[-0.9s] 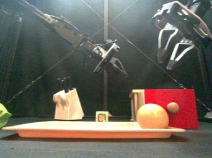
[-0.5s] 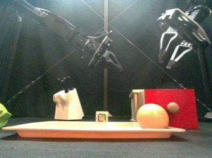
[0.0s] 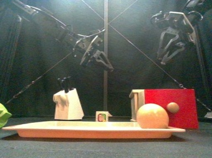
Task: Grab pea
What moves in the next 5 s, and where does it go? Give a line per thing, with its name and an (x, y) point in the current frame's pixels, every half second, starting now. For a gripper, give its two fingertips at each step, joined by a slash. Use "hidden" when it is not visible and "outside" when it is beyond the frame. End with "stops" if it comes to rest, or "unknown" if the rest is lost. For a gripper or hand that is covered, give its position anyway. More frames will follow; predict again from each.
left gripper: (113, 70)/(111, 71) (93, 66)/(92, 67) (89, 67)/(87, 68) (85, 68)/(84, 70) (84, 70)/(83, 71) (84, 72)/(82, 73) (83, 74)/(82, 75) stops
right gripper: (159, 59)/(163, 64) (160, 67)/(163, 69) (158, 78)/(161, 80) (155, 87)/(158, 90) (151, 92)/(157, 94) (148, 96)/(156, 99) (145, 101)/(154, 104) (149, 106)/(158, 108) (148, 104)/(158, 106) (149, 104)/(158, 106) (150, 105)/(159, 107)

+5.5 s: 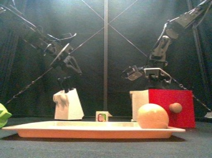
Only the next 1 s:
right gripper: (151, 106)/(159, 108) (150, 108)/(159, 110) (149, 110)/(159, 112)

